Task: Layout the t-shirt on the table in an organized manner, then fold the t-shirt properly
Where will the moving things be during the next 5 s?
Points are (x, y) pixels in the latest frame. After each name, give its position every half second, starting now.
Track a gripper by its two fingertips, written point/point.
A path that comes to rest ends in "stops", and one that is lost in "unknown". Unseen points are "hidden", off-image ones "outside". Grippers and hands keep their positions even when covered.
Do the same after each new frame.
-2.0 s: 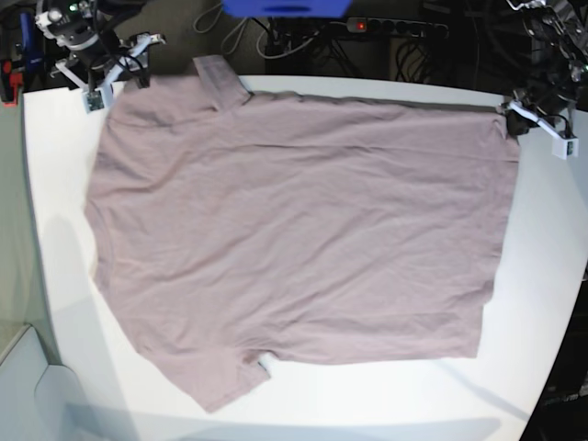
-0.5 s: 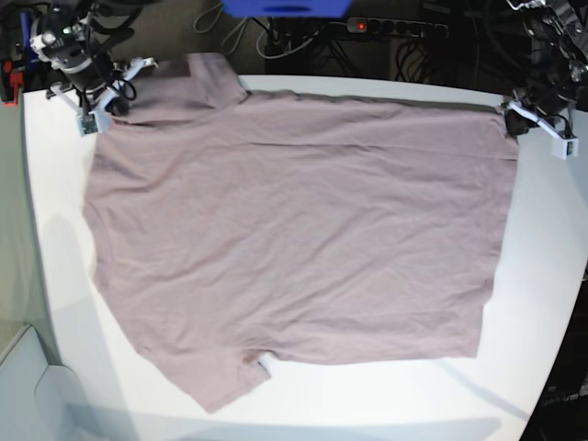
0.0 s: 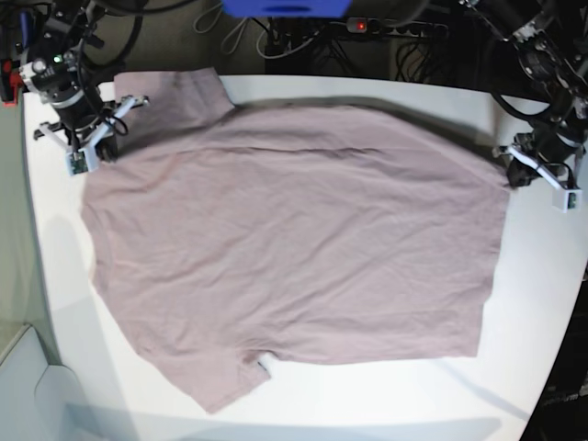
mauve t-shirt: (286, 235) (286, 263) (286, 270) (286, 274) (287, 276) (288, 277) (288, 277) (288, 277) (288, 277) (288, 277) (289, 267)
robot's left gripper: (513, 182)/(512, 182) (520, 221)/(519, 221) (515, 215)/(514, 216) (519, 246)/(518, 246) (510, 258)/(509, 259) (505, 245)/(505, 246) (519, 232)/(491, 237) (516, 212)/(486, 217) (491, 211)/(490, 211) stops
robot's right gripper: (113, 157)/(111, 158) (99, 205)/(97, 206) (108, 244)/(107, 244) (113, 261)/(111, 261) (121, 266)/(120, 266) (122, 247)/(120, 247) (125, 234)/(99, 241) (106, 206)/(80, 212) (93, 199)/(67, 203) (97, 199)/(73, 202) (87, 201)/(86, 201)

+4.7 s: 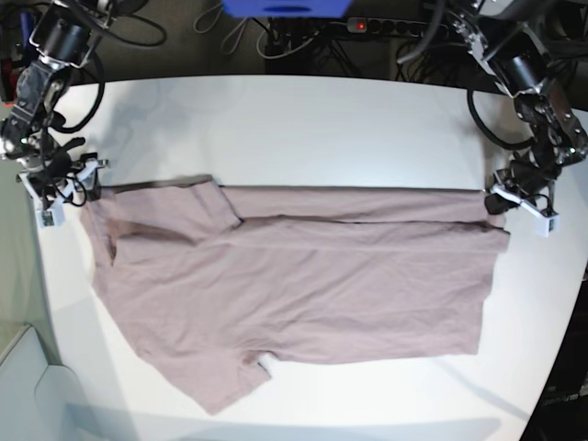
mauve t-shirt: (288, 277) (289, 260) (289, 224) (288, 223) (290, 229) (295, 201) (298, 183) stops
robot's left gripper: (491, 211)/(490, 211) (491, 203)/(489, 204) (512, 161)/(510, 161) (518, 139)/(516, 139) (539, 213)/(537, 213) (529, 139)/(527, 139) (528, 123)/(526, 123) (522, 116)/(520, 116) (542, 112)/(510, 111) (586, 155)/(556, 159) (569, 199)/(537, 205)
robot's right gripper: (98, 198)/(74, 200) (86, 197)/(85, 197) (78, 147)/(77, 147) (71, 123)/(70, 124) (58, 203)/(56, 203) (87, 118)/(85, 119) (90, 86)/(89, 86) (91, 87)/(90, 87) (83, 85)/(61, 93) (32, 152)/(8, 155) (103, 280)/(77, 285)

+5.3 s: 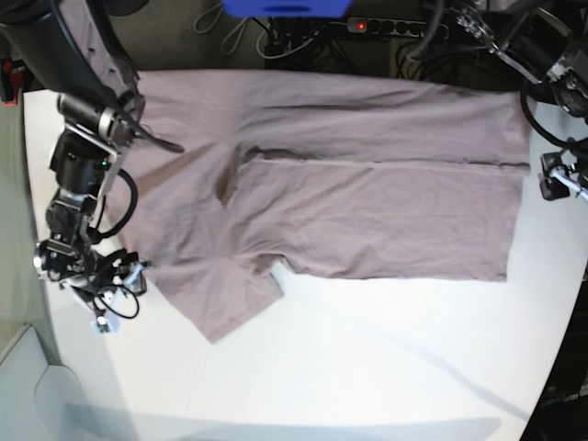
mauve t-shirt: (297, 180) (297, 180) (297, 180) (297, 180) (296, 180) (296, 180) (295, 180) (294, 177) (293, 170) (293, 157) (292, 144)
robot's left gripper: (577, 189)/(545, 194) (575, 194)/(543, 199) (515, 255)/(486, 259) (513, 276)/(486, 283) (499, 271)/(473, 280) (486, 267)/(485, 268) (487, 286)/(486, 287) (503, 268)/(502, 268) (493, 262)/(492, 262) (503, 240)/(502, 240) (514, 223)/(514, 223)
robot's right gripper: (143, 290)/(118, 294) (155, 267)/(131, 271) (143, 267)/(141, 268) (143, 266)/(141, 266) (143, 267)/(142, 267) (143, 266)/(141, 267) (140, 266)/(138, 266) (120, 247)/(118, 247) (108, 248)/(106, 249) (101, 220)/(99, 220) (96, 189)/(94, 190)

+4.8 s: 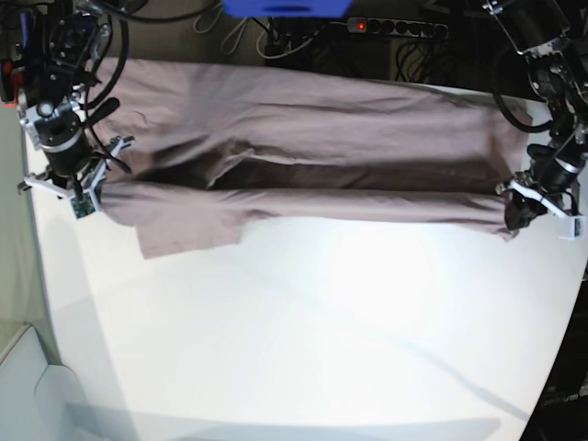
mauve t-shirt: (292, 149) (292, 137) (291, 131) (290, 129) (291, 128) (292, 130) (289, 157) (282, 170) (279, 168) stops
robot's left gripper: (510, 228)/(509, 228) (521, 211)/(521, 211) (522, 185)/(522, 185) (523, 162)/(522, 162) (515, 151)/(514, 151) (514, 154)/(495, 155) (514, 155)/(496, 156) (496, 164)/(478, 166) (494, 163)/(476, 165) (491, 160)/(473, 162) (489, 160)/(472, 162)
robot's right gripper: (96, 206)/(94, 207) (99, 172)/(97, 172) (101, 149)/(99, 150) (113, 136)/(111, 137) (129, 119)/(127, 120) (133, 115)/(110, 128) (139, 179)/(117, 189) (96, 203)/(75, 215) (82, 224)/(60, 236) (153, 268)/(130, 276) (175, 260)/(154, 267)

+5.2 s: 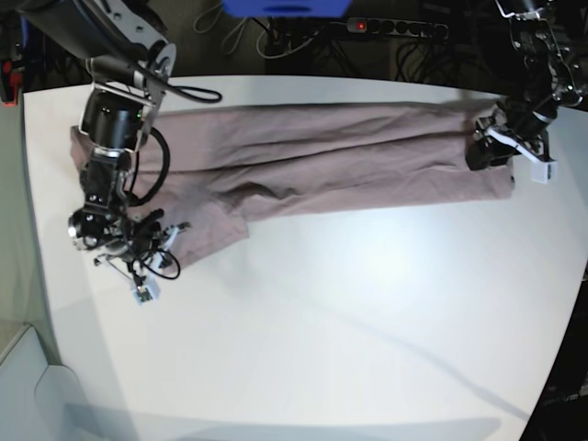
mauve t-shirt: (276, 167) (278, 167) (280, 166) (281, 168) (282, 169) (282, 169) (282, 169) (282, 169) (275, 172) (257, 176) (238, 178)
robot's left gripper: (486, 160)/(469, 163) (484, 162)/(467, 164) (483, 162)/(466, 164) (487, 163)/(460, 166) (493, 171)/(460, 170) (524, 159)/(492, 161) (512, 157)/(482, 161) (489, 159)/(483, 159) (488, 168)/(485, 168) (438, 199)/(434, 200) (320, 200)/(315, 201)
robot's right gripper: (168, 259)/(167, 260) (125, 273)/(123, 274) (116, 183)/(115, 184) (119, 164)/(118, 164) (121, 164)/(120, 165) stops

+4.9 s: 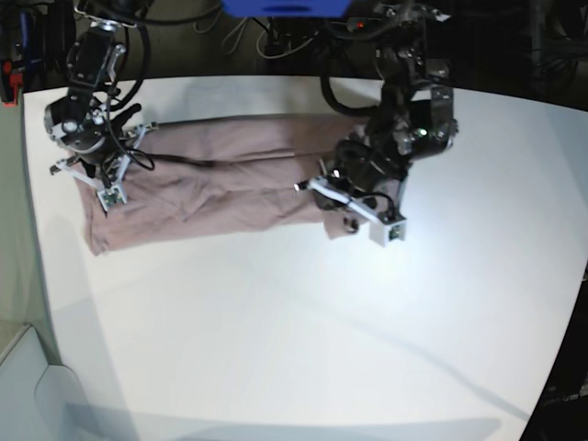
mauve t-shirt: (239, 178) (233, 178) (222, 178) (220, 178) stops
robot's left gripper: (329, 203)/(324, 204) (307, 207)/(302, 208) (253, 201)/(249, 201) (244, 211)/(240, 211) (243, 209)/(238, 210) (229, 202)/(224, 202) (252, 204)/(214, 209) (266, 235)/(208, 249) (200, 169)/(142, 155) (316, 213)/(260, 214) (461, 194)/(426, 222)
robot's right gripper: (124, 166)/(123, 167) (124, 166)/(123, 167) (124, 166)/(123, 167) (124, 166)/(123, 167) (124, 168)/(123, 169) (124, 168)/(123, 169) (124, 168)/(123, 168) (125, 168)/(124, 168) (125, 167)/(124, 168) (124, 168)/(123, 168) (122, 170)/(97, 180)

